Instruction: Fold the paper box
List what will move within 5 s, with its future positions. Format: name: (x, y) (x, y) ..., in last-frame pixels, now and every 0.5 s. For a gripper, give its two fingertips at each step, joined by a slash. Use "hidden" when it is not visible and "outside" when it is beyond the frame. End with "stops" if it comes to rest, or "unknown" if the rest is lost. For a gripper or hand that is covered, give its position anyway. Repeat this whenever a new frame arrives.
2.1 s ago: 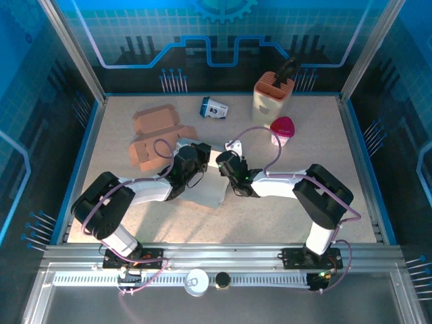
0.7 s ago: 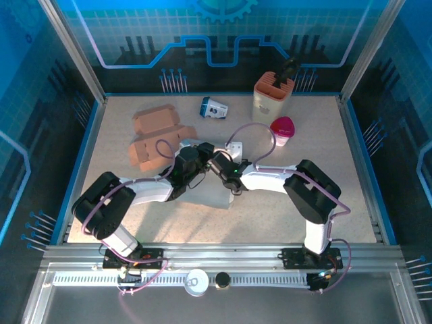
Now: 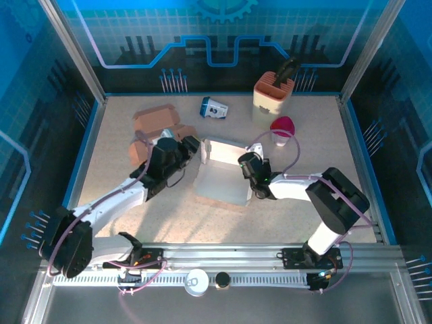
robot's left gripper: (193, 147)/(197, 141) (184, 151)/(189, 150) (193, 151)/(199, 152) (192, 157)/(199, 158) (192, 155)/(199, 156) (195, 153)/(201, 155) (199, 152)/(204, 154) (201, 150)/(204, 151) (202, 148)/(202, 148) (201, 148)/(202, 148) (200, 153)/(200, 153)

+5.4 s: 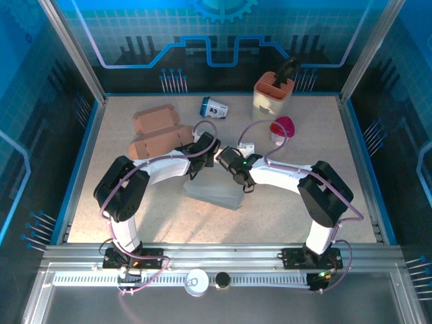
white paper box: (216, 176) (220, 176) (227, 174) (242, 172) (251, 178) (255, 182) (255, 183) (252, 185) (248, 185) stops
robot's left gripper: (201, 155)/(202, 156) (198, 160)/(208, 161) (195, 150)/(207, 150) (188, 161)/(199, 161) (188, 179)/(198, 179) (198, 193)/(206, 194) (213, 187)/(220, 188) (211, 184)/(219, 185) (201, 187)/(211, 188) (198, 190)/(210, 192) (211, 212)/(219, 211)
robot's right gripper: (250, 167)/(250, 167) (252, 170)/(253, 170) (259, 172)/(260, 172) (267, 185)/(267, 185) (262, 205)/(262, 205) (259, 208)/(266, 220) (250, 176)/(263, 183) (234, 175)/(241, 175) (256, 167)/(256, 167) (246, 162)/(249, 167) (271, 152)/(281, 160)

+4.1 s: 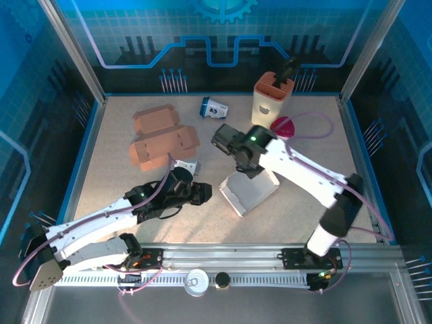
white paper box: (247, 184) (247, 184) (247, 183) (247, 183) (243, 184) (238, 186) (236, 186) stops
robot's left gripper: (201, 188)/(210, 189) (198, 190)/(210, 192) (213, 215)/(221, 214) (223, 210)/(231, 205) (229, 205)/(229, 204) (216, 202)/(217, 202) (209, 199)/(209, 199) (208, 197)/(208, 197) (204, 191)/(214, 192) (196, 167)/(210, 170) (202, 162)/(214, 166)
robot's right gripper: (251, 162)/(251, 162) (245, 159)/(249, 166) (280, 157)/(291, 163) (275, 167)/(284, 170) (273, 169)/(282, 171) (264, 187)/(272, 188) (259, 196)/(267, 197) (257, 195)/(266, 195) (261, 194)/(272, 194) (265, 177)/(278, 176) (262, 167)/(272, 165)

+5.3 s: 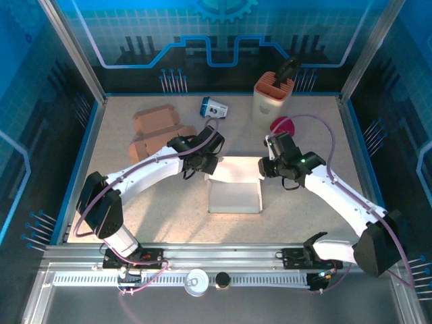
robot's left gripper: (202, 162)/(211, 165) (206, 164)/(209, 165) (209, 164)/(209, 164) (208, 163)/(208, 163) (207, 156)/(207, 156) (207, 162)/(207, 162) (211, 169)/(211, 169) (212, 177)/(212, 177) (212, 183)/(212, 183) (209, 187)/(209, 187) (208, 188)/(208, 188)
robot's right gripper: (264, 166)/(273, 165) (263, 165)/(268, 164) (264, 165)/(264, 165) (261, 160)/(261, 160) (258, 158)/(258, 158) (257, 167)/(257, 167) (259, 178)/(270, 181) (260, 186)/(267, 194) (254, 182)/(259, 191) (249, 176)/(253, 184) (244, 180)/(245, 180)

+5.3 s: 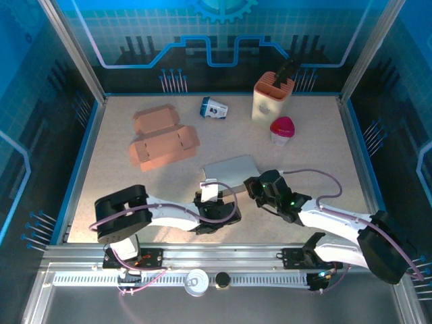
robot's left gripper: (203, 192)/(214, 192) (202, 194)/(216, 192) (205, 192)/(215, 189) (212, 188)/(215, 187) (202, 192)/(206, 191) (191, 182)/(198, 179) (200, 182)/(205, 180) (202, 181)/(202, 181) (197, 181)/(201, 179) (216, 185)/(224, 196) (217, 180)/(222, 193)
robot's right gripper: (246, 183)/(246, 183) (246, 185)/(246, 185) (247, 187)/(247, 187) (252, 186)/(256, 194) (262, 167)/(276, 173) (247, 174)/(254, 176) (247, 175)/(253, 177) (246, 171)/(258, 176) (242, 173)/(245, 176) (251, 164)/(253, 168) (253, 169)/(255, 174)

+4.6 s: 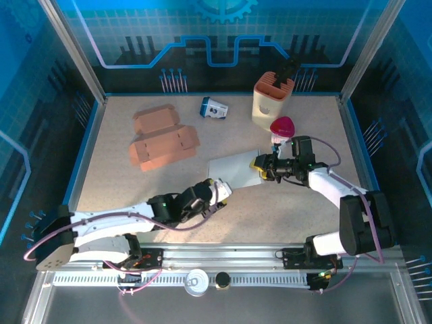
white paper box: (235, 171) (238, 173) (239, 178) (234, 184) (227, 190) stops
robot's left gripper: (216, 185)/(223, 197) (218, 179)/(223, 192) (222, 182)/(225, 188) (219, 194)/(222, 201) (212, 195)/(216, 201) stops
robot's right gripper: (251, 166)/(253, 170) (253, 169)/(255, 174) (255, 167)/(258, 178) (283, 155)/(290, 162) (258, 191)/(269, 198) (241, 182)/(250, 192) (238, 180)/(242, 187) (263, 156)/(271, 159) (256, 172)/(262, 170) (251, 175)/(255, 173) (251, 174)/(255, 173)

